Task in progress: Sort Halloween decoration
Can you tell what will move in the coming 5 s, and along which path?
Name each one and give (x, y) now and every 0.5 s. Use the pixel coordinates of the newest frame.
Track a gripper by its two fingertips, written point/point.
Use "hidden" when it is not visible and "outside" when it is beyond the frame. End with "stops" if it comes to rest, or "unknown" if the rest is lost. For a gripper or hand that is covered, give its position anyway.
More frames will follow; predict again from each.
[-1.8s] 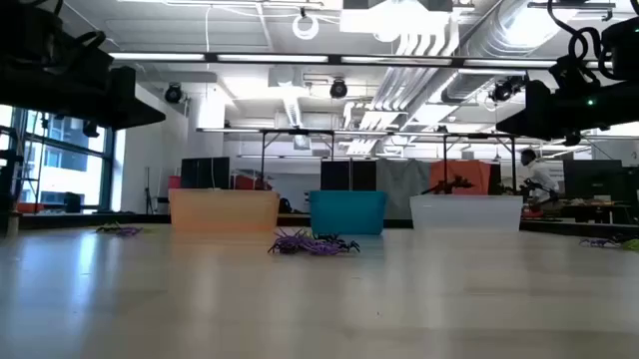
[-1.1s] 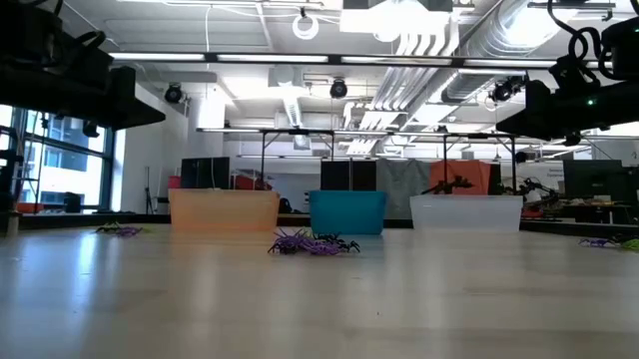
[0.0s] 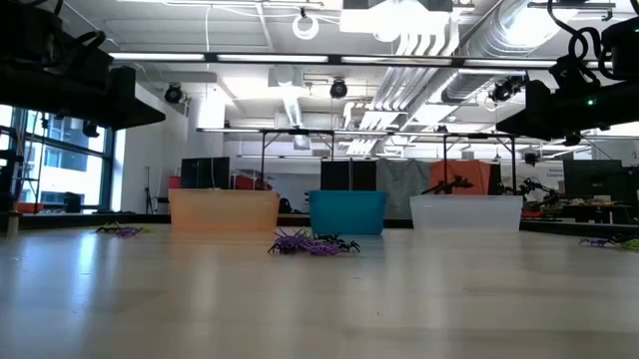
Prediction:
robot's right gripper: (497, 130)/(498, 130) (497, 130)/(498, 130) (497, 130)/(498, 130) (496, 126)/(497, 127) (492, 88)/(492, 91) (500, 40)/(498, 43) (453, 22)/(453, 26) (463, 55)/(464, 59) (541, 137)/(543, 139) (577, 160)/(585, 162) (606, 196)/(627, 198)

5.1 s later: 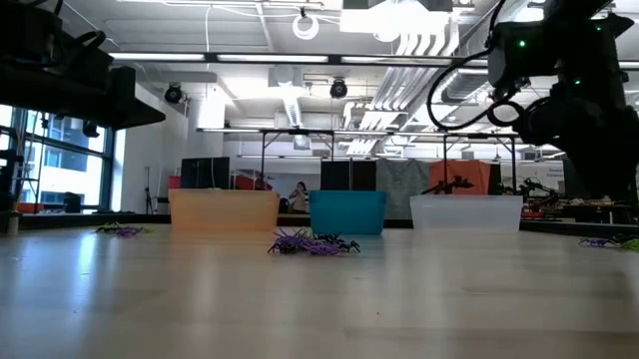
purple toy spider: (597, 242) (597, 242) (597, 242) (595, 242) (578, 225) (495, 147) (444, 101) hidden hidden hidden hidden
robot's left gripper: (165, 120)/(166, 120) (165, 120)/(166, 120) (165, 120)/(166, 120) (165, 120)/(166, 120) (165, 120)/(166, 120) (165, 120)/(166, 120) (165, 120)/(166, 120) (165, 120)/(166, 120) (165, 120)/(166, 120) (170, 93)/(170, 92) (175, 4)/(174, 2)
robot's right gripper: (595, 199)/(615, 200) (597, 226)/(622, 227) (577, 240)/(605, 239) (581, 248)/(593, 247) (577, 233)/(577, 233) (507, 174)/(507, 174) (415, 56)/(415, 56) (403, 12)/(403, 12) outside stops

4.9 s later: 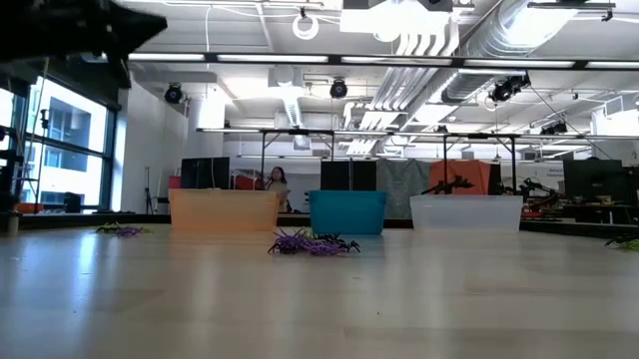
purple toy spider: hidden hidden hidden (335, 48) (345, 146) hidden hidden hidden hidden hidden hidden
robot's left gripper: (170, 23)/(170, 21) outside outside outside outside outside (257, 1)/(257, 1) (257, 0)/(257, 0) outside (257, 1)/(257, 1) (257, 7)/(257, 7)
robot's right gripper: outside outside outside (333, 50)/(333, 50) (347, 148)/(347, 148) (347, 184)/(352, 185) (346, 172)/(359, 177) (359, 68)/(369, 77) outside outside outside

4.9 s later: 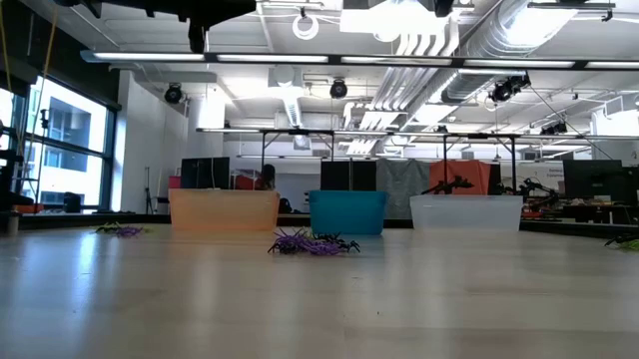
purple toy spider: (127, 231) (127, 231) (127, 231) (127, 231) (127, 231) (127, 231) (127, 231) (129, 232) (132, 232) (140, 233) (148, 233)
robot's left gripper: (257, 7)/(257, 7) outside (254, 17)/(254, 11) (152, 141)/(162, 135) (129, 183)/(141, 184) (110, 226)/(125, 231) (111, 229)/(125, 233) (128, 230)/(141, 232) (129, 230)/(132, 231) (164, 189)/(164, 189) (183, 158)/(184, 157)
robot's right gripper: outside outside outside outside outside outside outside outside outside outside (385, 1)/(385, 1)

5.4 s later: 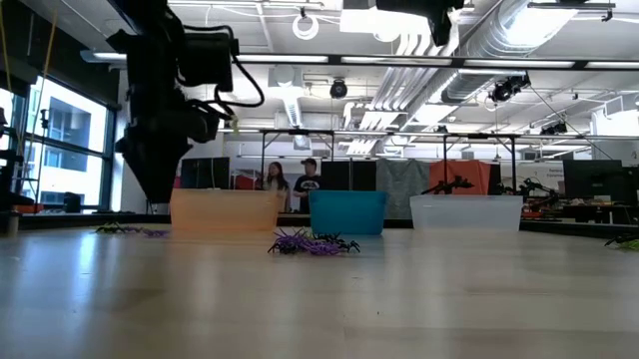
purple toy spider: (155, 233) (155, 233) (159, 232) (165, 230) (171, 229) (172, 228) (172, 228) (172, 228) (176, 228) (180, 227) (181, 230)
robot's left gripper: (156, 201)/(164, 200) (160, 205)/(171, 204) (149, 238)/(159, 243) (166, 222)/(167, 222) (175, 177)/(175, 177) (156, 205)/(168, 205) (172, 209)/(187, 208) (171, 224)/(186, 224) (174, 232)/(179, 232) (180, 205)/(180, 205) (186, 195)/(187, 195)

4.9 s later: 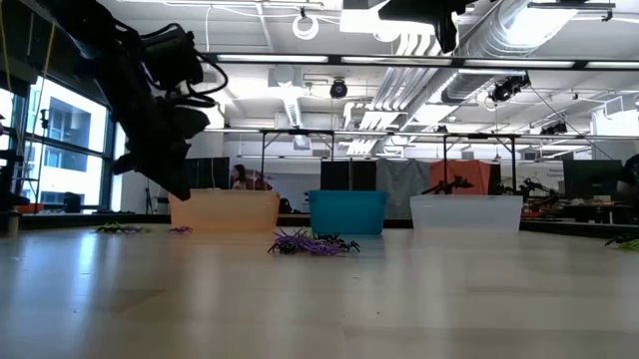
purple toy spider: (181, 230) (181, 230) (181, 230) (181, 230) (178, 230) (227, 170) (288, 110) (337, 104) (348, 150) hidden hidden
robot's left gripper: (186, 198)/(186, 198) (172, 201)/(177, 202) (197, 209)/(200, 209) (186, 229)/(188, 232) (186, 231)/(186, 231) (206, 184)/(206, 184) (295, 94)/(295, 94) (340, 101)/(340, 101) (355, 178)/(355, 178) (349, 203)/(349, 203) (335, 219)/(335, 219)
robot's right gripper: (379, 17)/(379, 17) (379, 20)/(379, 20) (379, 20)/(379, 20) (379, 20)/(379, 20) (379, 19)/(379, 19) (379, 19)/(379, 19) (378, 10)/(378, 10) outside outside outside outside

